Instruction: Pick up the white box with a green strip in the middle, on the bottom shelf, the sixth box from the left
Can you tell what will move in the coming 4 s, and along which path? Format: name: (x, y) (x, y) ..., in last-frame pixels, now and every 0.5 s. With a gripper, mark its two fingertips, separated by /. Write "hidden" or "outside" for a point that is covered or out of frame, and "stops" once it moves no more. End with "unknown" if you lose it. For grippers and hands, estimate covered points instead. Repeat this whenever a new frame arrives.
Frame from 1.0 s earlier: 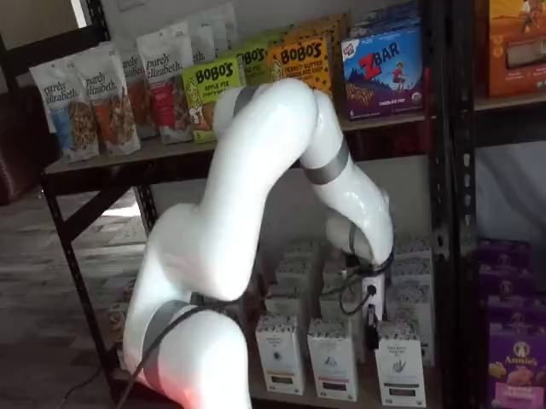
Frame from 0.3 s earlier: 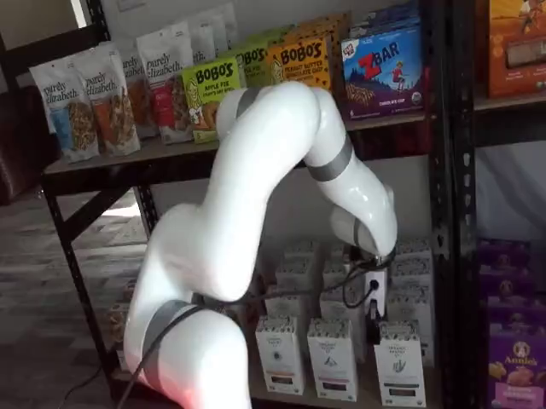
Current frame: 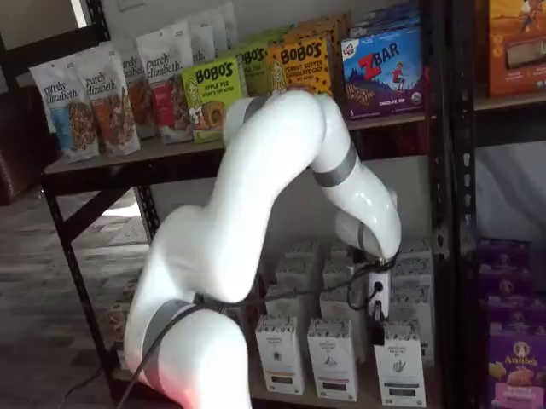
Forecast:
white box with green strip: (399, 365) (399, 365) (399, 365) (399, 365) (399, 364) (399, 364) (394, 365) (372, 370) (343, 377)
gripper: (377, 339)/(379, 312) (386, 342)/(387, 316) (389, 346)/(390, 321) (390, 354)/(391, 329) (390, 351)/(390, 330) (389, 349)/(389, 332) (384, 349)/(385, 332) (362, 353)/(364, 335) (334, 360)/(337, 340)

